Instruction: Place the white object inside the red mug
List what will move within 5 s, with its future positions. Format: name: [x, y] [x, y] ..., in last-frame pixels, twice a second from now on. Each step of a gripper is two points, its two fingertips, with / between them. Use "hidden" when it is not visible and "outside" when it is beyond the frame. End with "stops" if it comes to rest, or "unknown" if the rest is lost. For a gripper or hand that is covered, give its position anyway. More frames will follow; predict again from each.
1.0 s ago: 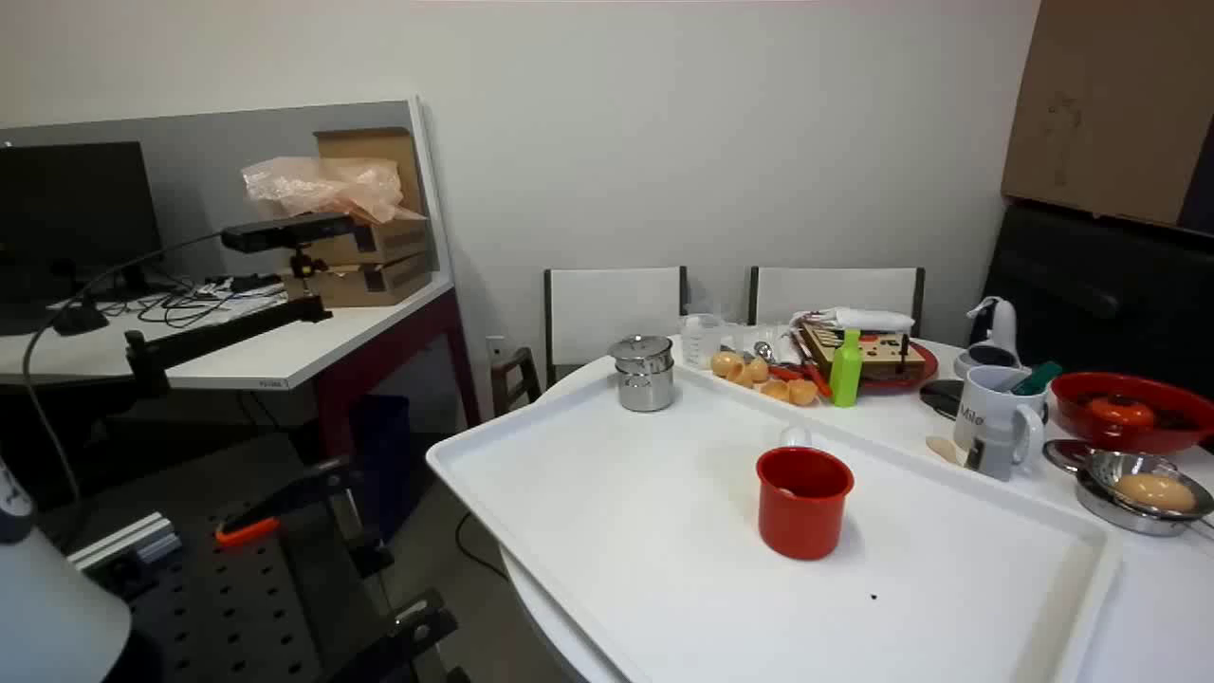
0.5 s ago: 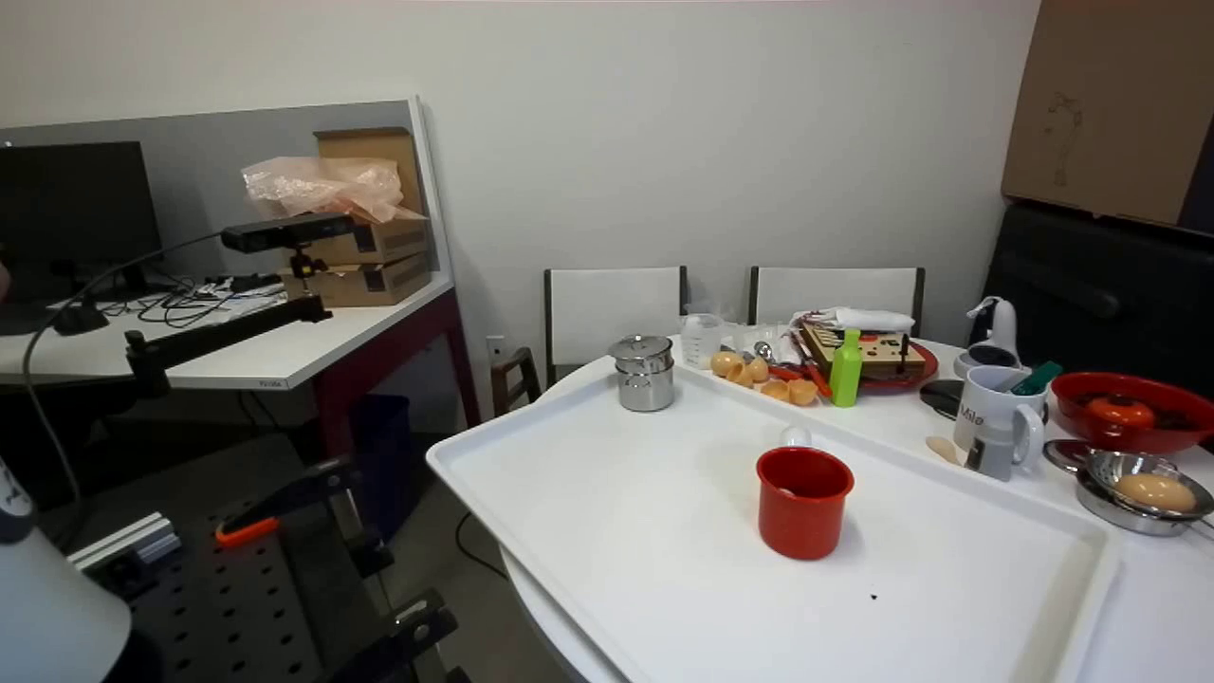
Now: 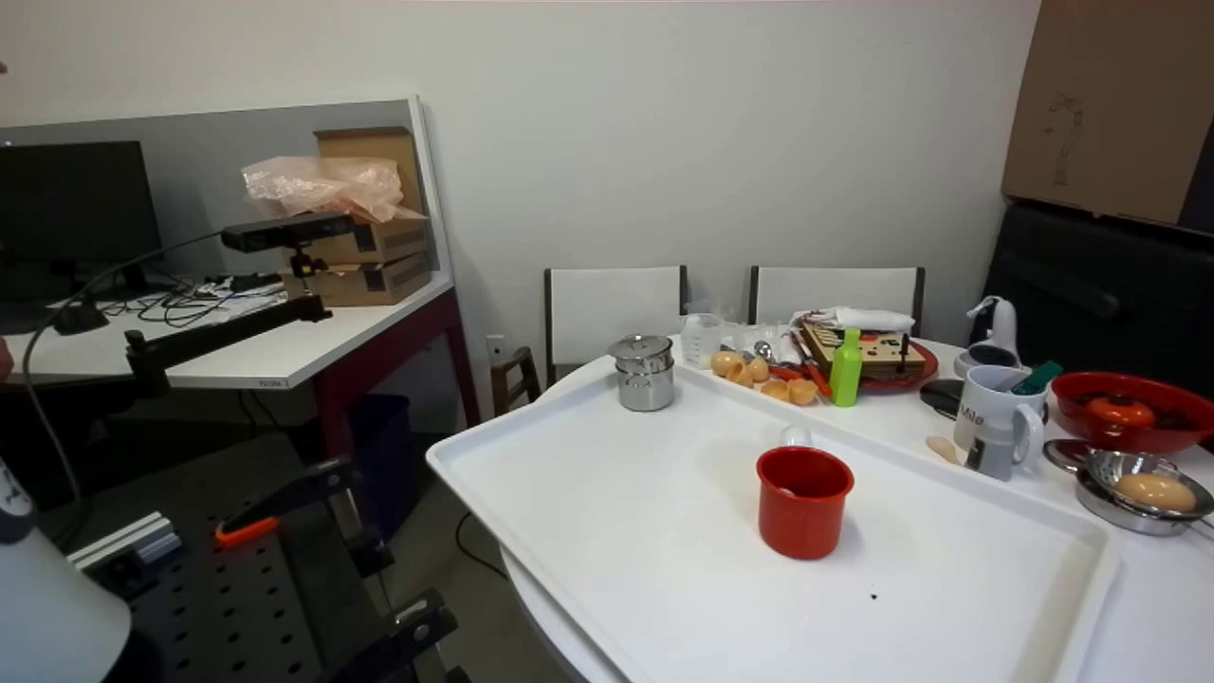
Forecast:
gripper: outside [676, 21]/[602, 55] [782, 135]/[702, 151] [789, 138]/[710, 153] [808, 249]/[733, 251] [823, 313]/[752, 305] [817, 323]/[749, 314] [815, 381]/[749, 363] [832, 407]/[765, 388] [825, 434]/[761, 413] [824, 441]/[759, 418]

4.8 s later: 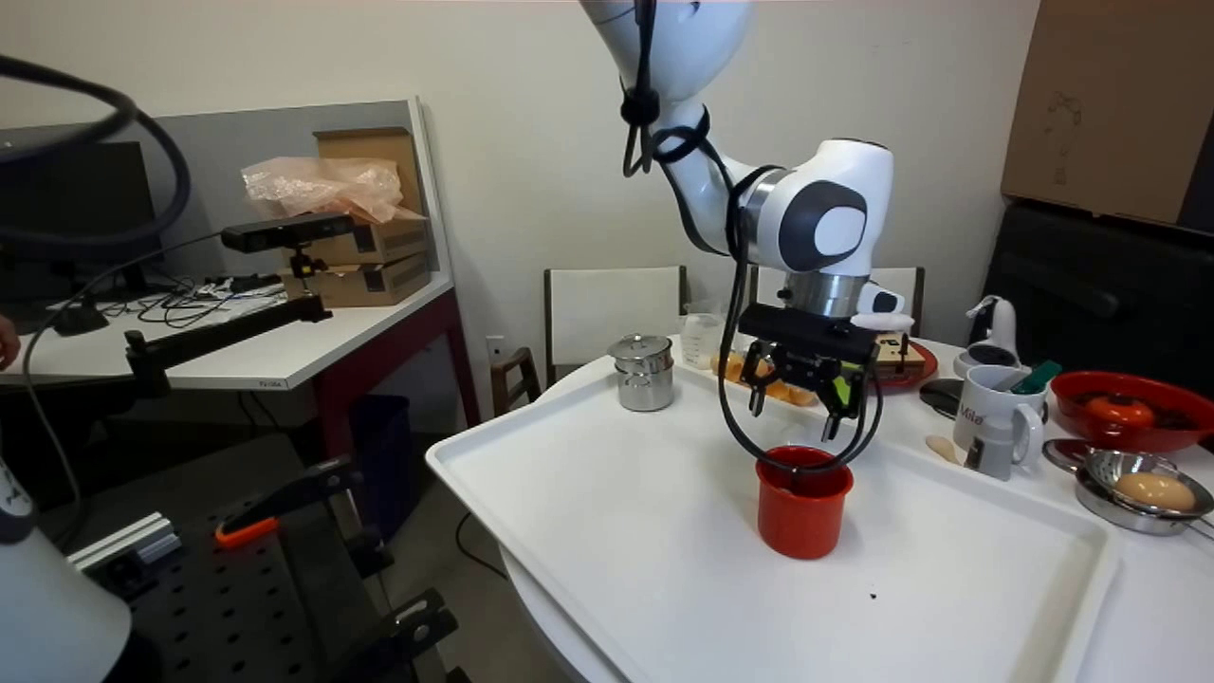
white egg: [797, 442] [797, 441] [797, 441] [801, 437] [811, 424] [816, 406] [821, 388] [806, 404] [795, 430] [802, 472] [811, 489]
gripper: [824, 440]/[759, 417] [825, 442]/[760, 419] [822, 451]/[761, 431] [814, 455]/[783, 446] [834, 428]/[803, 420] [858, 380]/[826, 372] [843, 396]/[814, 385] [828, 428]/[804, 412] [811, 443]/[790, 425] [812, 445]/[790, 425] [827, 443]/[780, 406]

